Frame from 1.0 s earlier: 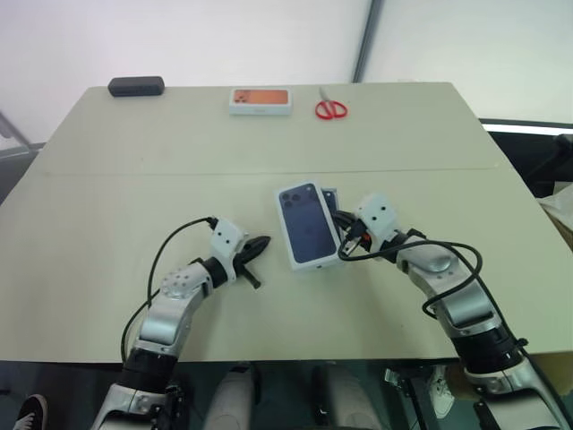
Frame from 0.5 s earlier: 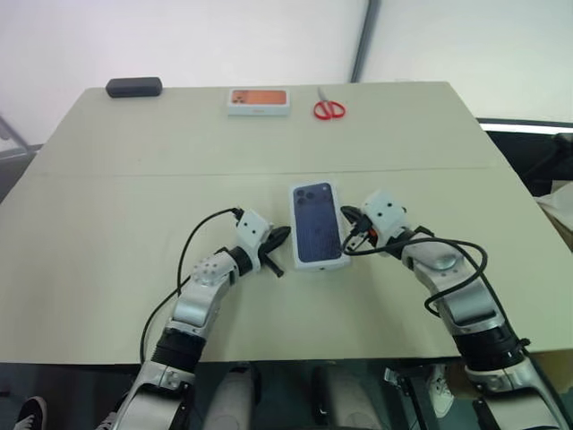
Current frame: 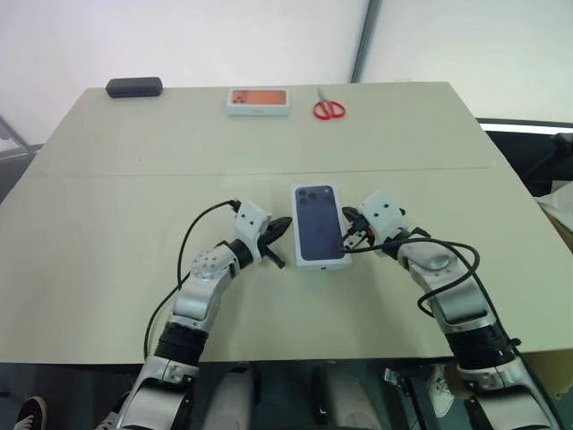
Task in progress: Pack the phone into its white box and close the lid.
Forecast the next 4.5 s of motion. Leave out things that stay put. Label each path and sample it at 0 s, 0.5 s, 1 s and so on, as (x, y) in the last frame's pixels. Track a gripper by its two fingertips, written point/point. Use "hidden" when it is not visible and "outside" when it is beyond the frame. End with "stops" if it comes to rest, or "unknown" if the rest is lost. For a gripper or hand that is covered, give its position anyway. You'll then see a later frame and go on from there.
left gripper: (292, 219)/(290, 217) (293, 211)/(291, 210) (296, 211)/(295, 210) (293, 210)/(291, 208) (294, 207)/(292, 206) (288, 182)/(287, 179) (298, 196)/(296, 194) (303, 204)/(300, 202) (302, 223)/(300, 220) (303, 216)/(293, 206)
right gripper: (342, 210)/(344, 207) (342, 207)/(344, 204) (345, 210)/(346, 207) (340, 202)/(342, 199) (342, 205)/(344, 202) (356, 174)/(358, 172) (332, 197)/(334, 195) (326, 204)/(329, 202) (335, 223)/(338, 220) (315, 217)/(324, 206)

